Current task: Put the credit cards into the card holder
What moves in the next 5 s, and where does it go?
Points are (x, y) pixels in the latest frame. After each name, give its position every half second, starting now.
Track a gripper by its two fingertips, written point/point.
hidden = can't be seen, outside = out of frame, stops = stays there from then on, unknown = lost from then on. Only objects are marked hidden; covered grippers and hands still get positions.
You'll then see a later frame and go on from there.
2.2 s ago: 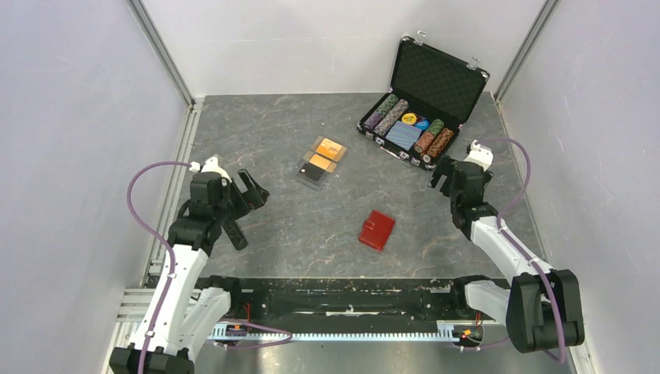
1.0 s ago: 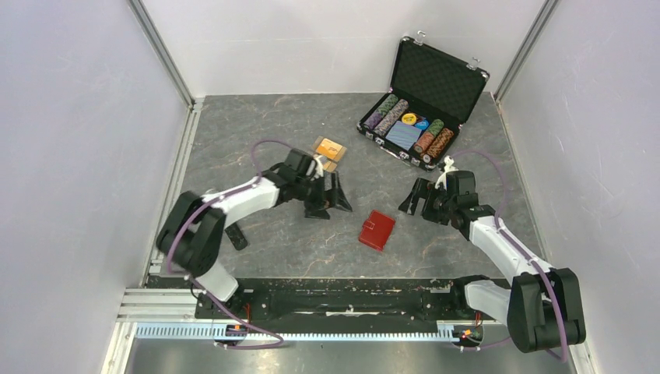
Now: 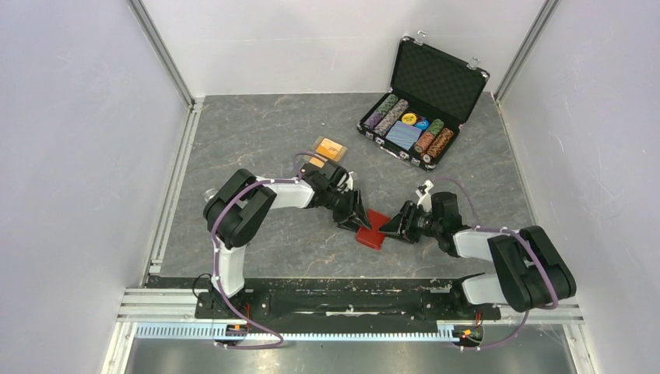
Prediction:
red card holder: (373, 229) (369, 207) (365, 182) (364, 172) (353, 174) (335, 177) (324, 183) (329, 188) (324, 189) (321, 183) (339, 180)
robot's left gripper: (362, 231)/(371, 228) (346, 220)/(366, 216) (331, 196)/(346, 187) (354, 184)/(357, 179) (352, 184)/(352, 184) (319, 187)/(319, 187) (313, 192)/(313, 192) (313, 191)/(313, 191) (313, 189)/(313, 189) (317, 191)/(317, 191) (316, 185)/(333, 213)
robot's right gripper: (379, 229)/(385, 233) (380, 213)/(380, 213) (375, 181)/(375, 181) (373, 174)/(373, 174) (371, 177)/(383, 185) (367, 166)/(380, 175) (341, 171)/(354, 182) (327, 172)/(338, 184) (329, 184)/(344, 195) (325, 179)/(331, 185) (337, 186)/(338, 187)

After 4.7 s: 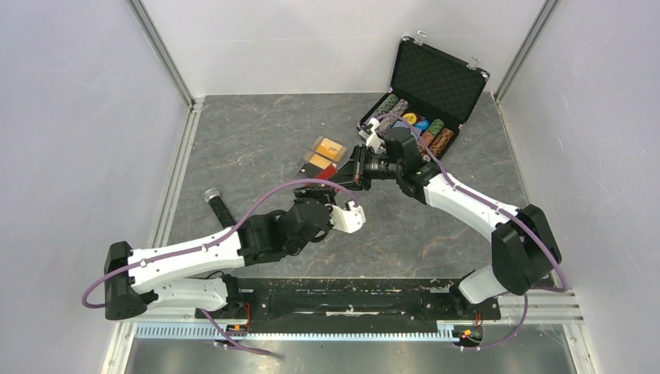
red card holder: (321, 179) (358, 182) (365, 196) (347, 218) (344, 217) (343, 214) (334, 206) (333, 204) (341, 195) stops
robot's left gripper: (316, 184)/(323, 202) (331, 204)/(355, 227) (330, 203)/(353, 208) (329, 216)/(340, 216) (338, 217)/(340, 217) (338, 214)/(339, 214) (331, 207)/(331, 207) (325, 206)/(335, 203) (322, 206)/(327, 205) (339, 198)/(336, 197) (345, 198)/(344, 198)
robot's right gripper: (328, 183)/(328, 184) (359, 181)/(360, 182) (369, 193)/(370, 193) (351, 215)/(352, 215) (347, 211)/(347, 211) (340, 193)/(354, 187) (338, 197)/(353, 196) (338, 190)/(339, 190) (349, 178)/(349, 178) stops

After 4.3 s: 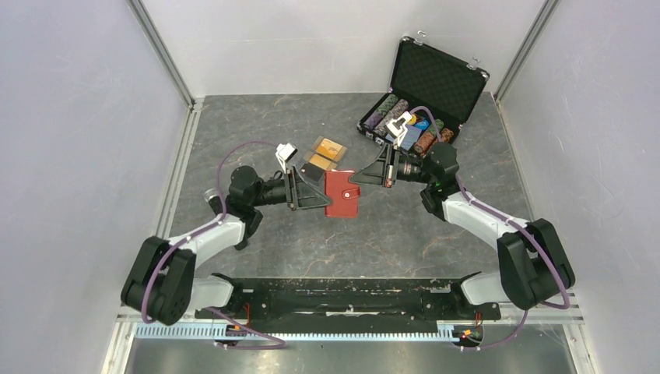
red card holder: (342, 194) (339, 197) (336, 200) (332, 203) (325, 207) (321, 200) (320, 205) (320, 211) (321, 203) (323, 207) (329, 210)
robot's left gripper: (332, 202)/(332, 201) (344, 198)/(344, 198) (340, 189)/(340, 189) (333, 207)/(335, 207) (326, 209)/(328, 209) (321, 201)/(324, 201) (327, 207)/(330, 207) (323, 212)/(325, 212) (320, 207)/(323, 208) (321, 205)/(323, 205) (330, 211)/(332, 212)
robot's right gripper: (350, 178)/(350, 178) (350, 179)/(350, 179) (345, 176)/(358, 173) (337, 191)/(357, 184) (335, 202)/(348, 196) (343, 220)/(354, 212) (336, 198)/(354, 193) (329, 206)/(338, 205) (330, 222)/(334, 220) (351, 213)/(365, 208) (339, 209)/(352, 204)

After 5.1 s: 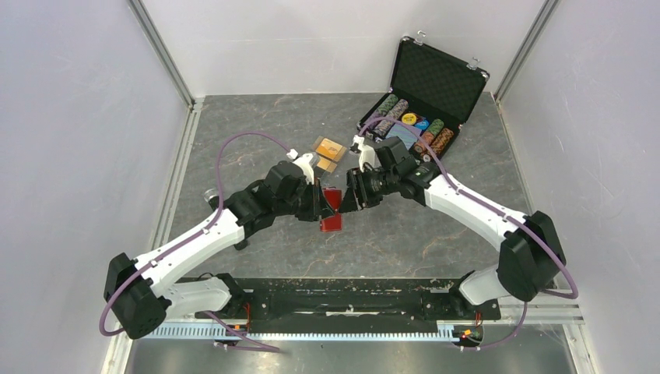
red card holder: (331, 210) (338, 200) (345, 191) (351, 183) (351, 181) (349, 191) (338, 186) (351, 208) (347, 207) (357, 190) (356, 190)
robot's left gripper: (332, 212)/(334, 212) (315, 206)/(339, 207) (294, 180)/(321, 188) (311, 184)/(334, 194) (337, 185)/(359, 198) (343, 184)/(351, 188) (333, 180)/(333, 180) (340, 197)/(340, 197) (337, 194)/(347, 200) (321, 202)/(337, 202) (330, 201)/(346, 199)
robot's right gripper: (340, 210)/(347, 207) (345, 197)/(345, 197) (344, 164)/(344, 164) (353, 171)/(353, 171) (356, 172)/(356, 172) (355, 174)/(355, 174) (366, 187)/(389, 181) (359, 187)/(372, 173) (357, 186)/(357, 186) (365, 175)/(365, 175) (365, 174)/(365, 174)

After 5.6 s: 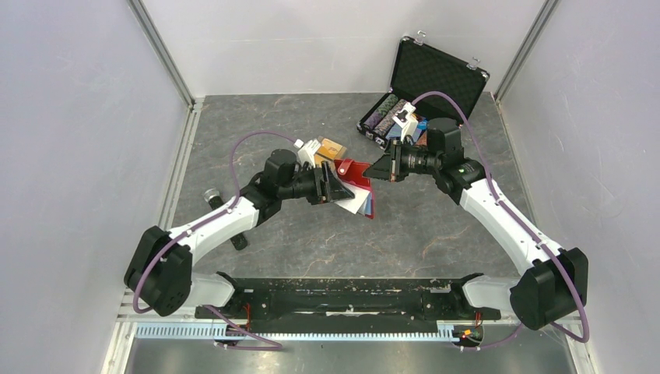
red card holder: (355, 189) (356, 192) (355, 192) (359, 192) (353, 192) (358, 203) (360, 207) (361, 207) (360, 206) (359, 202) (361, 200)
robot's left gripper: (343, 197)/(354, 195) (341, 196)/(351, 194) (337, 203)/(350, 201) (348, 195)/(354, 195) (345, 190)/(352, 189) (343, 192)/(350, 189) (343, 183)/(348, 179) (331, 196)/(345, 194) (335, 215)/(348, 212) (347, 208)/(355, 205) (349, 201)/(355, 198)
robot's right gripper: (364, 173)/(364, 173) (365, 177)/(365, 177) (364, 177)/(364, 177) (364, 178)/(364, 178) (366, 180)/(366, 180) (366, 190)/(366, 190) (366, 191)/(366, 191) (367, 192)/(367, 192) (367, 189)/(367, 189) stops

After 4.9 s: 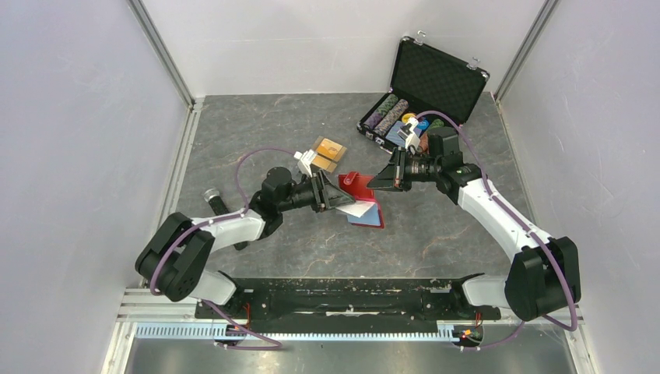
red card holder: (361, 200) (360, 199) (359, 199) (359, 199) (357, 202) (355, 204) (351, 208) (346, 215) (345, 223) (345, 226) (357, 222)
robot's left gripper: (350, 202)/(355, 199) (349, 194)/(354, 192) (350, 190)/(354, 189) (348, 193)/(354, 192) (342, 190)/(354, 190) (348, 190)/(352, 190) (348, 193)/(348, 193) (345, 198)/(345, 198) (347, 205)/(347, 205) (349, 209)/(349, 209) (318, 197)/(337, 196)
robot's right gripper: (368, 186)/(368, 186) (368, 185)/(368, 185) (367, 185)/(367, 185) (366, 183)/(366, 183) (366, 185)/(366, 185) (364, 186)/(364, 186) (363, 188)/(369, 192) (369, 195)/(382, 195) (370, 199)/(380, 194) (358, 213)/(360, 212) (365, 213)/(365, 213)

